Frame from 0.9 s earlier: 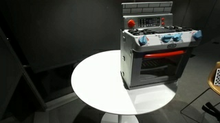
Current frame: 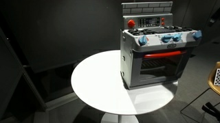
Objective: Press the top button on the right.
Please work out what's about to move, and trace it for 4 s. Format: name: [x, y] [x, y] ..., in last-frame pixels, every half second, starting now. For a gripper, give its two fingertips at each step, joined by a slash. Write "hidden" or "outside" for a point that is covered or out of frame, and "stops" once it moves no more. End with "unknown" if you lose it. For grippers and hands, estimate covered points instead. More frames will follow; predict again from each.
black robot gripper: [209, 25]/[210, 26] [189, 18]/[191, 19] [177, 18]/[179, 19] [170, 18]/[172, 19] [166, 18]/[167, 19] [164, 19]/[165, 20] [168, 19]/[171, 19] [176, 17]/[183, 16] [184, 15]/[194, 14]

